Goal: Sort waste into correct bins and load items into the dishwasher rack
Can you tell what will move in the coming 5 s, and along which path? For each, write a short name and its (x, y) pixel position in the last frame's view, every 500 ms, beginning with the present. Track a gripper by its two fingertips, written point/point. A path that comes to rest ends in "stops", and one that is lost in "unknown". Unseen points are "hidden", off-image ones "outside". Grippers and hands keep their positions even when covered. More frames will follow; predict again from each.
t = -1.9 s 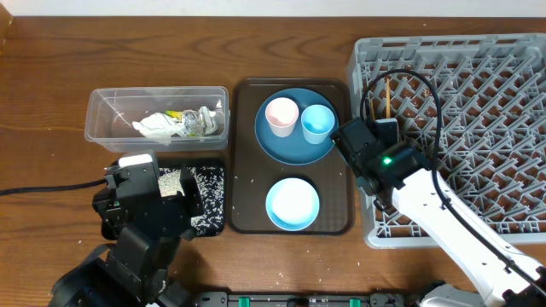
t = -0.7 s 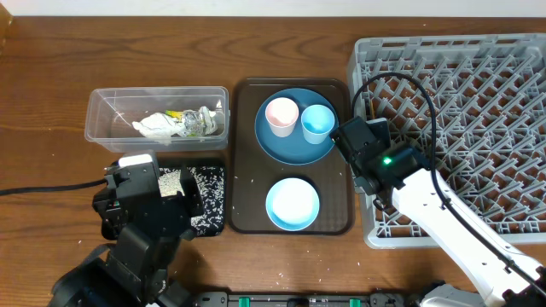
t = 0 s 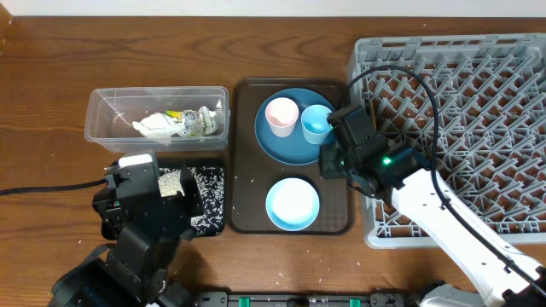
light blue bowl: (293, 204) (293, 204) (293, 204) (293, 204) (293, 204) (293, 204) (295, 203) (301, 202) (304, 201) stops
robot's right gripper: (322, 156)/(330, 156) (276, 186)/(283, 185) (265, 204)/(271, 202) (264, 209)/(270, 207) (265, 209)/(272, 207) (267, 208)/(274, 207) (269, 209)/(277, 208) (278, 211)/(286, 209) (280, 209)/(289, 206) (280, 212)/(289, 208) (286, 213)/(288, 212)

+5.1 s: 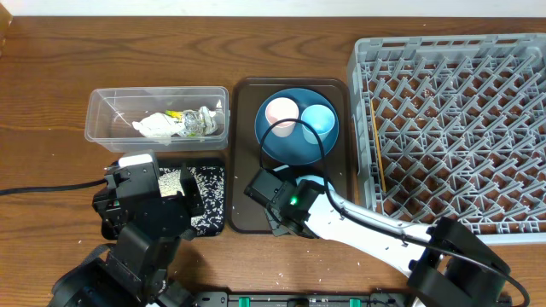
light blue bowl: (309, 201) (325, 189) (350, 167) (375, 141) (384, 106) (382, 88) (379, 89) (389, 94) (393, 101) (391, 105) (391, 106)
robot's right gripper: (288, 214)/(289, 213) (291, 217)/(291, 217) (313, 179)/(313, 179) (368, 159)/(368, 159) (389, 116)/(389, 116) (386, 95)/(386, 95) (381, 100)/(381, 100) (399, 107)/(399, 107) (417, 113)/(420, 115) (428, 116)/(433, 118) (381, 134)/(391, 130)

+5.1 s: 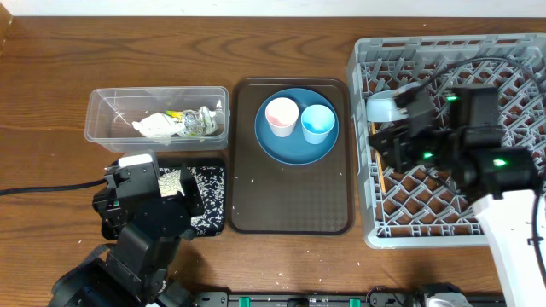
robot's left gripper: (127, 176)/(184, 166) (127, 177)/(184, 166) (127, 177)/(184, 166) (127, 177)/(184, 166) (127, 176)/(184, 166) (127, 177)/(184, 166) (114, 174)/(173, 161) (118, 161)/(176, 146) (208, 154)/(238, 152) (270, 130)/(293, 129) (255, 116)/(275, 110)
robot's right gripper: (367, 141)/(379, 136) (346, 155)/(383, 137) stops

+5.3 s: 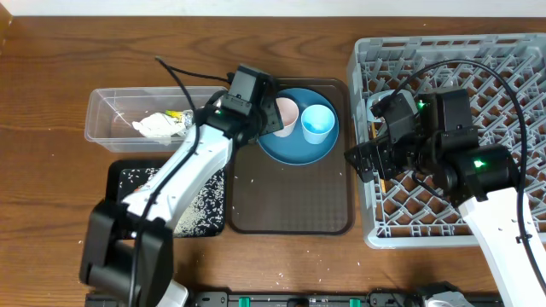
pink cup: (282, 117) (282, 117) (282, 117) (283, 121) (280, 116) (279, 138) (284, 171) (294, 185) (310, 182) (318, 187) (320, 189)
robot's left gripper: (261, 120)/(278, 114) (263, 125)/(279, 120) (266, 124)/(276, 121) (268, 127)/(271, 126) (264, 124)/(264, 124) (253, 142)/(253, 142) (260, 176)/(261, 176) (274, 175)/(274, 175) (288, 174)/(289, 174) (298, 175)/(298, 175) (302, 179)/(303, 179)
robot's right gripper: (346, 155)/(384, 137) (346, 155)/(384, 137) (346, 155)/(384, 137) (346, 155)/(384, 137) (346, 155)/(384, 137) (346, 155)/(384, 137) (346, 158)/(384, 142) (347, 193)/(369, 166) (347, 215)/(361, 176) (341, 227)/(348, 184) (333, 225)/(337, 187)

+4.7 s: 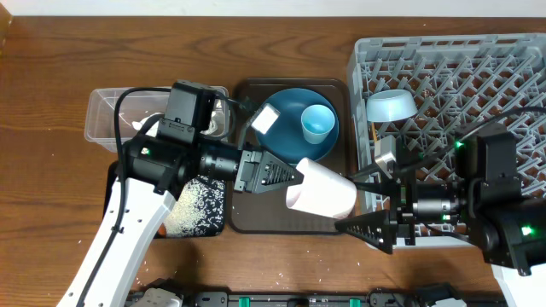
pink cup: (321, 189) (320, 188) (319, 187) (318, 184) (318, 178) (333, 178) (371, 172) (403, 168) (402, 175) (401, 181) (399, 185)
robot's left gripper: (301, 179)/(302, 179) (303, 179)/(303, 179) (302, 179)/(302, 180) (299, 183)/(300, 183) (295, 181)/(299, 183) (282, 172)/(293, 176) (253, 159)/(283, 167) (248, 157)/(282, 166) stops
robot's right gripper: (337, 223)/(343, 184) (332, 222)/(335, 188) (331, 211)/(334, 183) (330, 205)/(334, 177) (331, 199)/(336, 171) (338, 198)/(350, 176) (378, 192)/(402, 181) (404, 186)/(432, 181) (397, 188)/(424, 184) (398, 196)/(424, 192) (397, 198)/(424, 194)

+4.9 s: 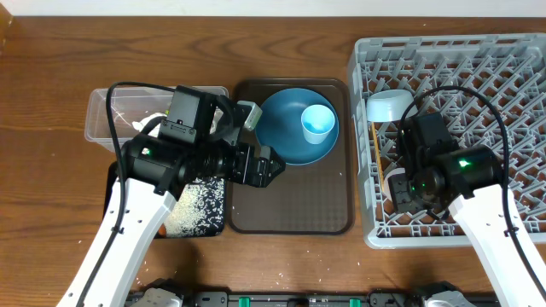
light blue cup: (317, 124) (317, 124) (317, 124) (317, 124) (317, 124) (317, 124) (318, 125) (316, 129) (318, 120) (327, 125) (328, 134)
robot's left gripper: (247, 157)/(283, 166) (247, 157)/(283, 166) (247, 157)/(283, 166) (250, 146)/(286, 156) (273, 131)/(311, 131) (302, 126)/(328, 121) (297, 132)/(315, 127) (301, 129)/(307, 127) (303, 119)/(306, 118) (310, 124)/(312, 122) (313, 130)/(313, 129)
robot's right gripper: (397, 198)/(424, 194) (390, 199)/(431, 193) (386, 199)/(434, 193) (386, 199)/(434, 193) (386, 199)/(434, 193) (386, 200)/(434, 193) (386, 200)/(434, 193) (386, 200)/(434, 193) (386, 200)/(434, 193) (386, 200)/(434, 193) (365, 200)/(408, 195)

